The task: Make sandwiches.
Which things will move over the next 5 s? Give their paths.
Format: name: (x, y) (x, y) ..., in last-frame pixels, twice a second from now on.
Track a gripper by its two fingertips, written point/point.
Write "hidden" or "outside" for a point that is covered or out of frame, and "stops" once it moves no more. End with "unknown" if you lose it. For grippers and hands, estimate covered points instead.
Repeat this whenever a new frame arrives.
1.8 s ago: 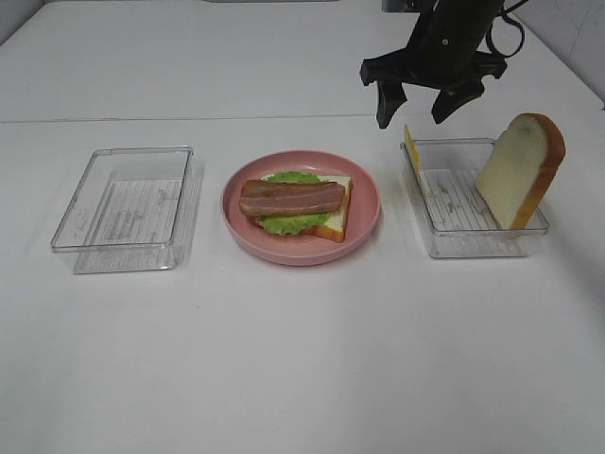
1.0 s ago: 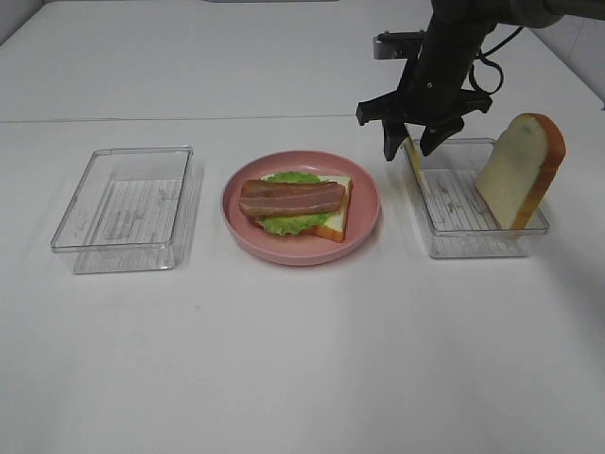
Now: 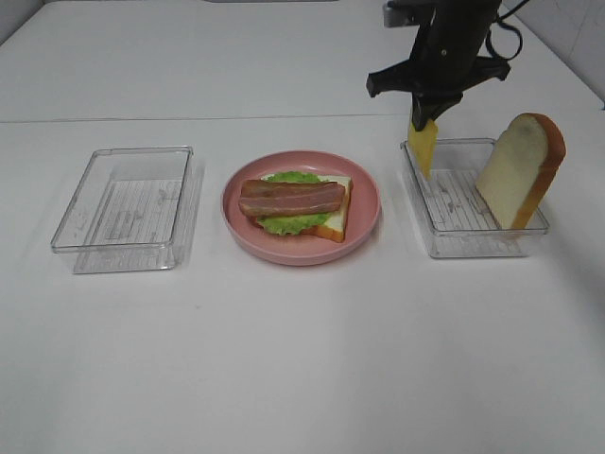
yellow cheese slice: (423, 143) (335, 119) (286, 147) (271, 173) (285, 192) (297, 194) stops
black robot gripper: (417, 131)/(423, 127) (333, 106)/(338, 101) (284, 135)/(288, 131) (272, 160)/(277, 157) (298, 179)/(302, 176) (288, 164)/(332, 180) (311, 130)/(370, 141) (397, 119)/(463, 111) (479, 93)/(551, 94) (514, 95)/(585, 107) (504, 138)/(573, 149)

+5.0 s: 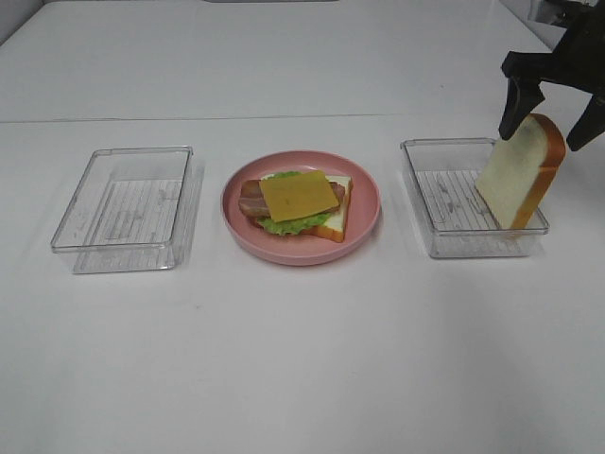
white bread slice: (521, 170) (523, 161) (524, 152) (438, 134) (337, 114) (309, 130) (291, 150) (291, 163) (293, 175) (297, 183) (297, 184)
black robot gripper: (504, 138)/(573, 149) (517, 137)/(566, 140) (530, 135)/(559, 131) (450, 120)/(475, 120) (355, 102)/(379, 108) (327, 119)/(349, 130) (309, 142)/(329, 156) (303, 147)/(332, 173) (299, 150)/(339, 187) (312, 165)/(358, 201) (384, 164)/(446, 177)

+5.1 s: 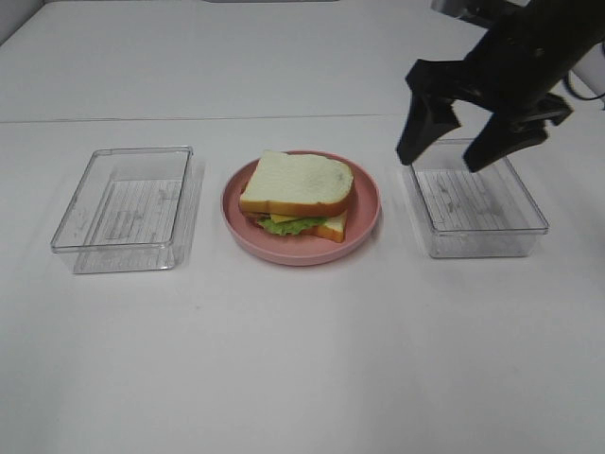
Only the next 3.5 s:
black robot gripper: (405, 164)/(471, 170) (589, 257)/(603, 263) outside outside outside outside outside outside

